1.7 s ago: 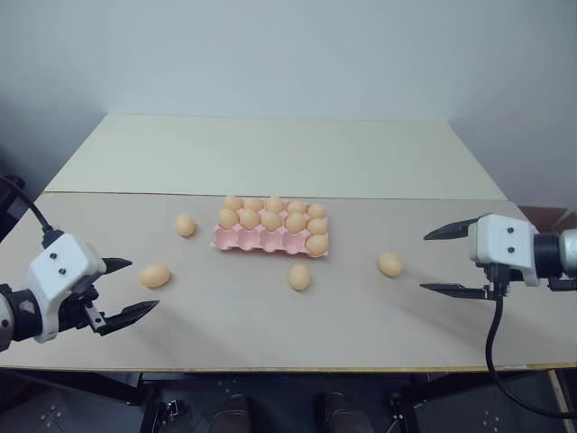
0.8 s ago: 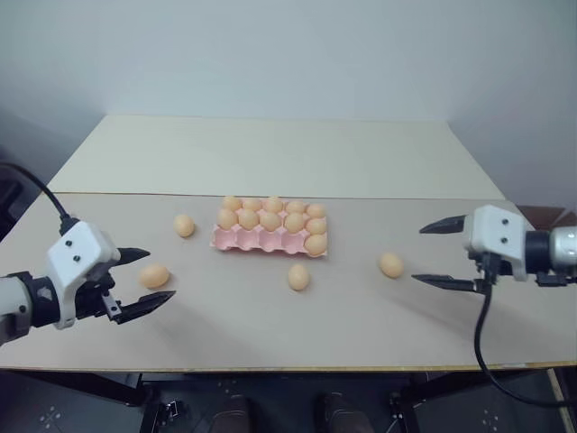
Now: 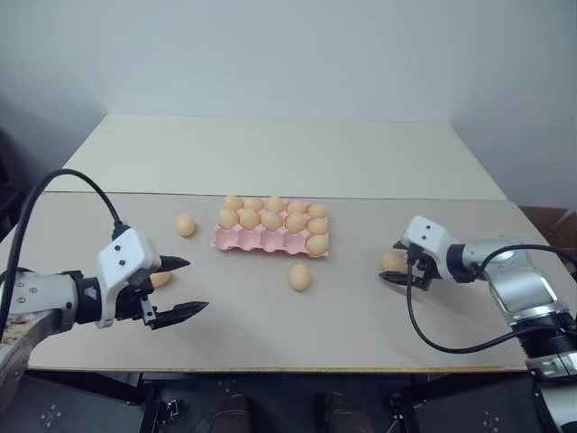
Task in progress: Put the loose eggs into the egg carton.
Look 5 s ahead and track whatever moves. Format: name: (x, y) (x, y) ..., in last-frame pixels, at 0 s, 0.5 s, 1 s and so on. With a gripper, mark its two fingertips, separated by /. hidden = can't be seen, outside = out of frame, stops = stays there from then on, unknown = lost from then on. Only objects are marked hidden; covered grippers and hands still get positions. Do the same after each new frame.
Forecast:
brown egg: (393, 264) (353, 245) (314, 225) (292, 233) (285, 242) stops
brown egg: (299, 277) (297, 277) (294, 277) (292, 277) (292, 277) (291, 277) (290, 276) (289, 276) (290, 277) (287, 269) (271, 242)
brown egg: (156, 276) (153, 277) (150, 279) (147, 280) (146, 280) (145, 280) stops
brown egg: (185, 226) (182, 226) (178, 226) (175, 226) (175, 226) (174, 227) stops
left gripper: (190, 262)/(209, 302) (184, 265)/(203, 304) (177, 267)/(197, 306) (174, 269)/(195, 308) (173, 270)/(194, 309) (171, 270)/(191, 309) (168, 270)/(189, 309) (166, 269)/(187, 308) (165, 271)/(185, 310) (163, 273)/(184, 311) (156, 274)/(178, 312)
right gripper: (392, 246)/(378, 274) (354, 230)/(341, 255) (317, 213)/(304, 236) (295, 213)/(281, 240) (307, 221)/(296, 258) (325, 232)/(318, 274) (334, 242)/(329, 286) (306, 249)/(301, 289) (286, 258)/(282, 292) (279, 255)/(276, 282) (265, 227)/(259, 254)

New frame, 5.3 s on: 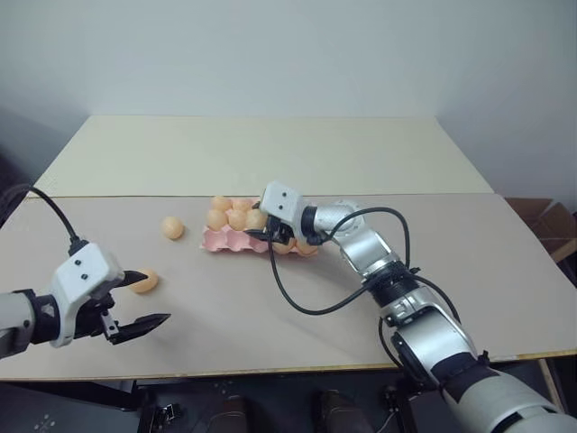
brown egg: (256, 220) (256, 238) (259, 238) stops
brown egg: (142, 281) (139, 282) (142, 281) (146, 279) (146, 279) (148, 278) (179, 255) (228, 220) (238, 228) (236, 237) (240, 237)
left gripper: (148, 276)/(171, 314) (143, 281)/(166, 318) (87, 293)/(123, 326) (57, 286)/(103, 306) (127, 263)/(163, 279) (147, 267)/(175, 279) (174, 245)/(200, 255) (224, 211)/(249, 224) (222, 220)/(245, 238) (187, 235)/(213, 259) (107, 244)/(149, 262)
right gripper: (252, 207)/(243, 231) (257, 207)/(245, 242) (317, 249)/(318, 294) (326, 270)/(329, 317) (327, 269)/(322, 314) (332, 267)/(323, 311) (329, 264)/(318, 307) (330, 262)/(317, 304) (335, 265)/(320, 306) (333, 263)/(318, 305) (321, 262)/(310, 306)

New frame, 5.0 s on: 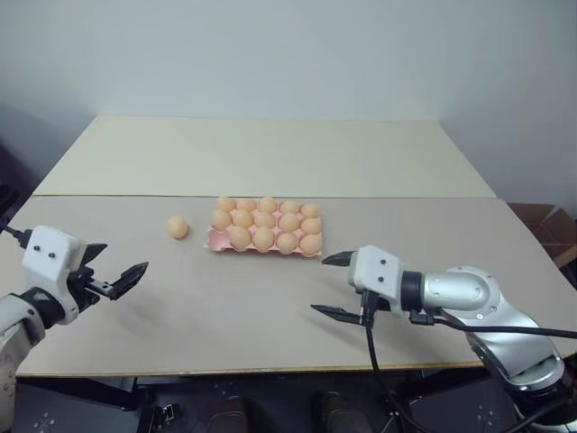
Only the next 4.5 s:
brown egg: (178, 227) (181, 226) (179, 226) (179, 226) (190, 218) (205, 219) (219, 236) stops
left gripper: (107, 244)/(149, 262) (126, 217)/(167, 228) (156, 212)/(189, 216) (171, 216)/(204, 221) (183, 210)/(213, 215) (199, 211)/(225, 218) (215, 216)/(238, 230) (191, 235)/(216, 256) (146, 268)/(168, 301) (138, 270)/(162, 305)
right gripper: (321, 262)/(310, 306) (318, 261)/(308, 305) (325, 261)/(313, 305) (328, 261)/(314, 303) (328, 260)/(312, 302) (325, 261)/(308, 302) (325, 258)/(308, 300) (325, 262)/(310, 303) (357, 247)/(340, 290) (369, 247)/(354, 288)

